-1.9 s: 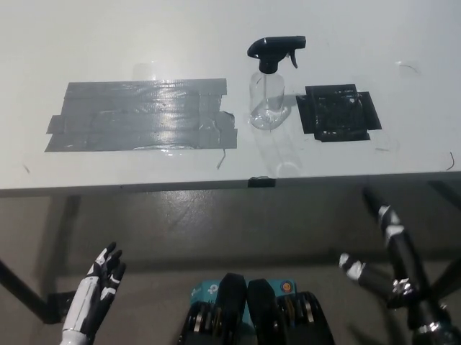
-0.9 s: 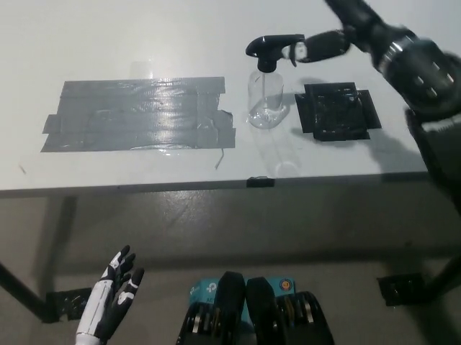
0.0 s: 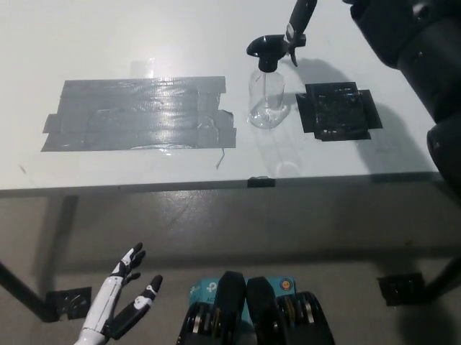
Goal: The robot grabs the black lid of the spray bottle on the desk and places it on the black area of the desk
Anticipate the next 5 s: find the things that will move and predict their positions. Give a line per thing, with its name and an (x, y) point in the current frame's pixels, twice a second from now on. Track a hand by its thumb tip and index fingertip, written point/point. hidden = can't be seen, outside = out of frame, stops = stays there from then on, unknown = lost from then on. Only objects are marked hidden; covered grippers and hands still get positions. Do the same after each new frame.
black spray bottle lid: (274, 51) (274, 51) (274, 51) (274, 51) (275, 52) (279, 54) (286, 48) (333, 53) (319, 45) (315, 47) (279, 64)
left robot hand: (159, 277)/(141, 244) (153, 278)/(149, 242) (153, 277)/(150, 241) (153, 275)/(150, 239) (153, 270)/(150, 233) (156, 260)/(152, 224) (158, 256)/(154, 220) (158, 257)/(156, 221) (158, 256)/(156, 221) (158, 257)/(158, 222) (153, 255)/(160, 223)
right robot hand: (284, 50)/(270, 0) (278, 62)/(263, 0) (279, 75)/(257, 12) (265, 70)/(250, 14) (267, 70)/(253, 38) (266, 69)/(256, 42) (272, 66)/(263, 39) (329, 7)/(327, 3) (347, 19)/(324, 1) (326, 59)/(333, 25) (290, 62)/(292, 30)

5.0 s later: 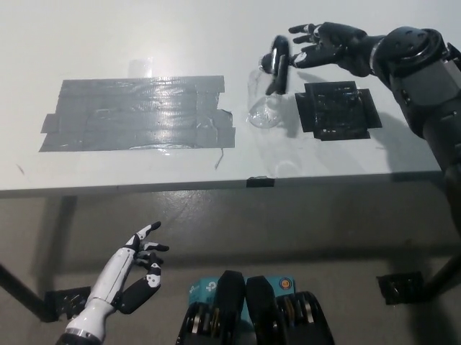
black spray bottle lid: (277, 65) (247, 58) (245, 51) (253, 45) (249, 46) (246, 46) (247, 48) (249, 47) (257, 29) (267, 1) hidden
left robot hand: (153, 254)/(160, 224) (152, 253)/(161, 222) (153, 247)/(162, 216) (155, 241)/(164, 211) (156, 240)/(164, 210) (157, 243)/(166, 213) (159, 246)/(168, 216) (160, 242)/(170, 214) (162, 232)/(173, 205) (164, 224)/(176, 198) (165, 228)/(175, 201)
right robot hand: (287, 62)/(290, 30) (272, 51)/(278, 23) (260, 42)/(262, 18) (239, 18)/(243, 2) (248, 41)/(250, 10) (242, 62)/(243, 22) (230, 72)/(230, 33) (244, 69)/(246, 40) (257, 51)/(261, 28) (256, 15)/(257, 0) (344, 3)/(349, 0)

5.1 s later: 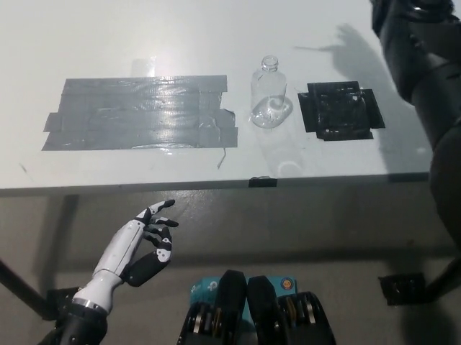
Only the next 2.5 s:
black spray bottle lid: hidden (409, 32) (356, 90) (348, 102) stops
left robot hand: (165, 229)/(174, 201) (159, 241)/(169, 214) (157, 239)/(168, 212) (162, 230)/(168, 202) (176, 224)/(161, 188) (172, 216)/(161, 188)
right robot hand: (362, 0)/(367, 0) (387, 27)/(395, 10) (344, 72)/(362, 49) (332, 64)/(352, 32) (326, 64)/(356, 15) (311, 153)/(350, 88)

